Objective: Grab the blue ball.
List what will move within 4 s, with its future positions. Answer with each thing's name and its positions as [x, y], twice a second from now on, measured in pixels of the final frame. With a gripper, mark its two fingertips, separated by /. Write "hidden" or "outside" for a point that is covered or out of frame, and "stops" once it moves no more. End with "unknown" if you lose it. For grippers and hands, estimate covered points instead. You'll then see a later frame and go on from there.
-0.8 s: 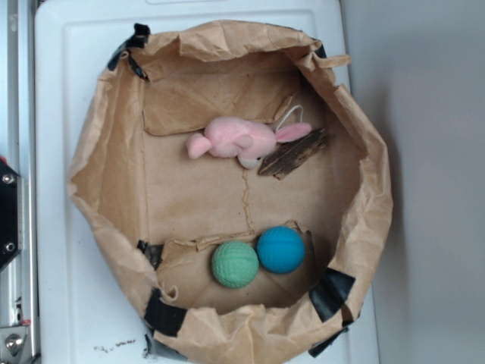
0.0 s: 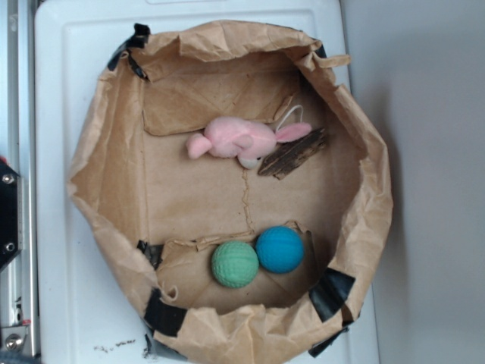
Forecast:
green ball: [235, 265] [235, 265] [235, 265] [235, 265] [235, 265] [234, 265] [231, 264] [227, 264] [224, 263]
black robot gripper: outside outside outside [292, 129]/[292, 216] [280, 135]/[280, 216] [269, 144]/[269, 219] [272, 164]/[272, 232] [274, 185]/[274, 245] [277, 205]/[277, 258]

